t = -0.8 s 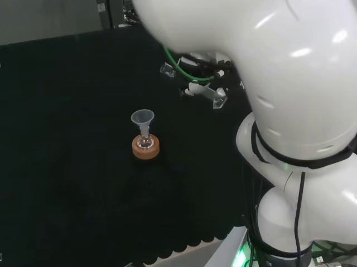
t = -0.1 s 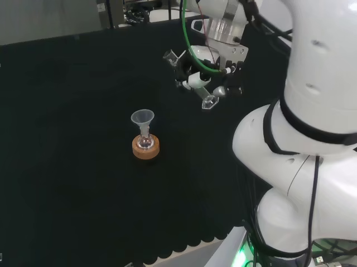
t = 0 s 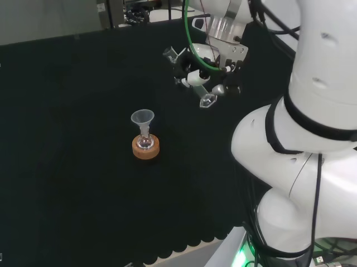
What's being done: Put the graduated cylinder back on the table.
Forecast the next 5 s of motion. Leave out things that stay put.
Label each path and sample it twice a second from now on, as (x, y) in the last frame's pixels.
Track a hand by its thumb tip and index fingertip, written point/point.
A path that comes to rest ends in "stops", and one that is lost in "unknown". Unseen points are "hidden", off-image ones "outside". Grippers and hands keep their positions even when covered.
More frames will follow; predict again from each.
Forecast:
clear glass graduated cylinder: (189, 77) (178, 69) (167, 63) (164, 67) (160, 72) (158, 76) (158, 77) stops
black and white robot hand: (177, 81)/(176, 70) (168, 71)/(167, 59) (157, 65)/(156, 54) (154, 69)/(153, 59) (151, 73)/(151, 63) (149, 77)/(148, 67) (150, 78)/(149, 69) (151, 80)/(149, 70) (151, 80)/(147, 68) (151, 75)/(146, 60) (156, 59)/(152, 39)

